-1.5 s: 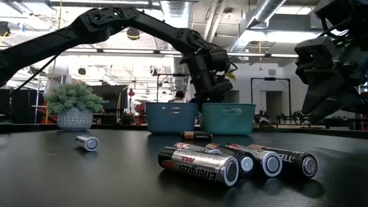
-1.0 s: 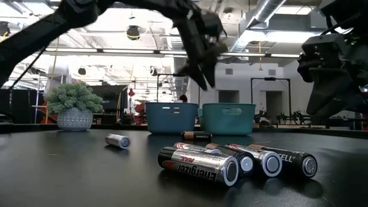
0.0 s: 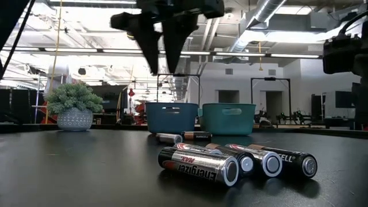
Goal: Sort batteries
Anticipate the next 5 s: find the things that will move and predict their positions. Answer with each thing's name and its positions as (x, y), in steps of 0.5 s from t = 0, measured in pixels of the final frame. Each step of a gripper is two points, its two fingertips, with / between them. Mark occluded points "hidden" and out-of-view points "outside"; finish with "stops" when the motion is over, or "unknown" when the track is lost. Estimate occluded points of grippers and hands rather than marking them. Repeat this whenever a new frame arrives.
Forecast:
silver Energizer battery: (169, 139) (186, 138) (202, 137) (205, 137) stops
robot's left gripper: (154, 76)/(167, 75) (146, 96)/(163, 95) (169, 118)/(195, 109) (165, 114)/(189, 106) (105, 114)/(116, 112) (31, 110)/(30, 105) (23, 110)/(21, 103) (26, 109)/(19, 103) stops
robot's right gripper: (365, 111)/(363, 121) outside (361, 109)/(360, 119) (326, 91)/(324, 102) (296, 82)/(297, 93) (253, 51)/(255, 63) (228, 83)/(233, 89) (202, 115)/(211, 120) (204, 139)/(214, 141) (200, 139)/(214, 144) (209, 143)/(223, 147)

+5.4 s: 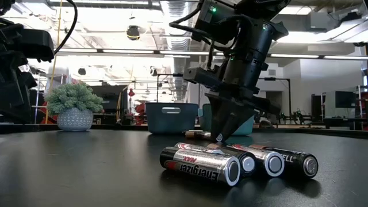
silver Energizer battery: (212, 136) (214, 137) (199, 108) (184, 79) (170, 56) (171, 82) hidden hidden hidden hidden hidden
robot's left gripper: (27, 108)/(19, 103) (27, 108)/(19, 102) (27, 108)/(19, 102) (27, 108)/(19, 102) (54, 106)/(52, 101) (67, 107)/(69, 103) (70, 107)/(73, 104) (70, 107)/(74, 104) (70, 108)/(74, 104) (70, 108)/(73, 105) (69, 108)/(71, 106)
robot's right gripper: (222, 148)/(230, 149) (221, 141)/(225, 142) (227, 108)/(231, 108) (190, 55)/(193, 56) (174, 57)/(176, 58) (174, 93)/(175, 94) (178, 121)/(180, 121) (181, 121)/(183, 121) (183, 114)/(187, 115) (198, 74)/(201, 77) (230, 31)/(232, 37)

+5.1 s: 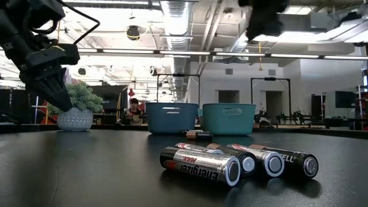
black and copper Duracell battery: (199, 136) (199, 136) (199, 136) (199, 136) (199, 136) (199, 136) (198, 137) (203, 106) (208, 74) (213, 43) hidden
robot's right gripper: (244, 38)/(246, 44) (295, 95)/(295, 101) (255, 131)/(248, 128) (207, 133)/(203, 127) (202, 134)/(197, 130) (207, 144)/(202, 139) (208, 154)/(206, 153) (205, 129)/(204, 129) (207, 76)/(207, 77) (210, 45)/(211, 46) (224, 97)/(225, 97)

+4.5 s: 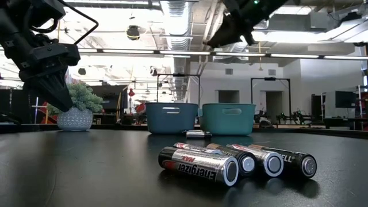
robot's right gripper: (210, 45)/(211, 46) (224, 97)/(225, 97) (227, 127)/(228, 127) (225, 127)/(227, 127) (229, 119)/(233, 120) (226, 57)/(231, 63) (220, 51)/(221, 59) (193, 116)/(194, 119) (197, 133)/(198, 132) (189, 114)/(190, 114) (189, 115)/(192, 116)

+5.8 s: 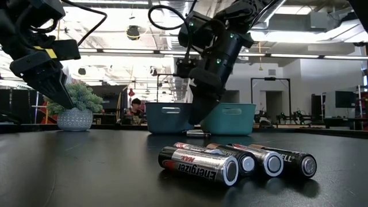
silver and black battery: (198, 135) (198, 135) (197, 132) (183, 104) (167, 70) (164, 67) hidden hidden hidden hidden hidden
robot's right gripper: (191, 125)/(195, 125) (195, 143)/(197, 141) (196, 139)/(196, 139) (185, 111)/(185, 111) (158, 57)/(159, 57) (163, 94)/(164, 95) (171, 120)/(172, 121) (169, 119)/(175, 120) (185, 94)/(191, 96) (213, 91)/(218, 92) (235, 82)/(243, 83)

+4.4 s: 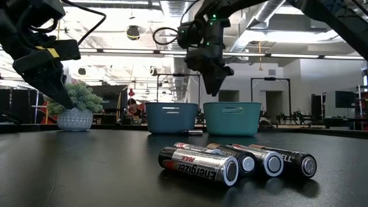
teal plastic basket: (232, 119) (232, 119) (232, 119) (230, 119) (224, 120) stops
robot's right gripper: (211, 94)/(215, 96) (230, 76)/(237, 78) (233, 108)/(243, 110) (234, 120)/(242, 119) (228, 118)/(235, 118) (229, 97)/(234, 98) (215, 91)/(219, 93) (214, 125)/(216, 123) (213, 124)/(215, 122) (186, 120)/(193, 118) (184, 140)/(193, 137)

